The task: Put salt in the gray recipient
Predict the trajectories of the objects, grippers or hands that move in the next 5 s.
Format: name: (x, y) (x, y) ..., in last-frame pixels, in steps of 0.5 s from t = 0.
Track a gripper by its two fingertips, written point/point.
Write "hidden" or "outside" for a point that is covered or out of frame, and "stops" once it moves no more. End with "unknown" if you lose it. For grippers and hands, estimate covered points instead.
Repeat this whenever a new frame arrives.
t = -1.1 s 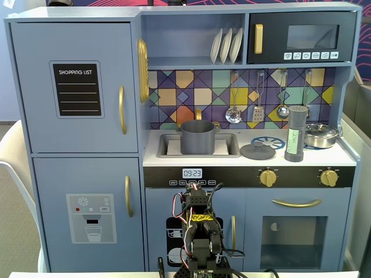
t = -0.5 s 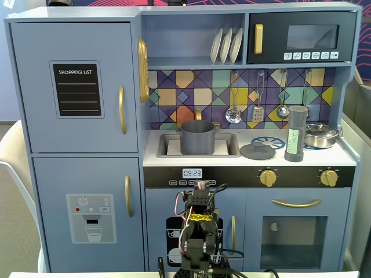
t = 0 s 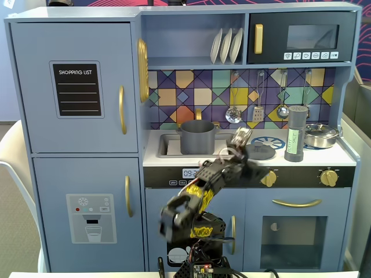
gray salt shaker with green label: (296, 134) (296, 134) (296, 134) (295, 132) (294, 129) (241, 104) (204, 100) (188, 101) (185, 100) (184, 91) (184, 84)
black robot gripper: (265, 171)/(270, 171) (281, 138)/(294, 139) (287, 133)/(306, 135) (290, 129)/(310, 131) (289, 123)/(308, 125) (238, 108)/(249, 100) (201, 108)/(210, 92) (183, 108)/(196, 96) (180, 105)/(194, 94) (179, 97)/(193, 87) (180, 92)/(192, 80)

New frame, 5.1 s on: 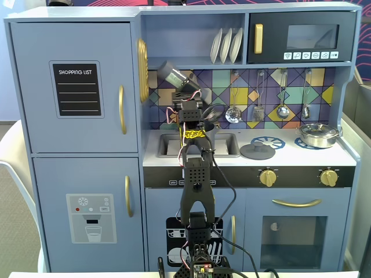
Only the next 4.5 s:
gray salt shaker with green label: (184, 83) (240, 103) (296, 122) (296, 127) (296, 133) stops
black robot gripper: (180, 92)/(192, 79) (235, 104)/(251, 98) (289, 116)/(310, 116) (290, 121)/(310, 122) (290, 126)/(311, 127) (264, 148)/(279, 149) (238, 170)/(248, 171) (215, 190)/(220, 191) (204, 203)/(208, 203) (195, 213)/(199, 213)

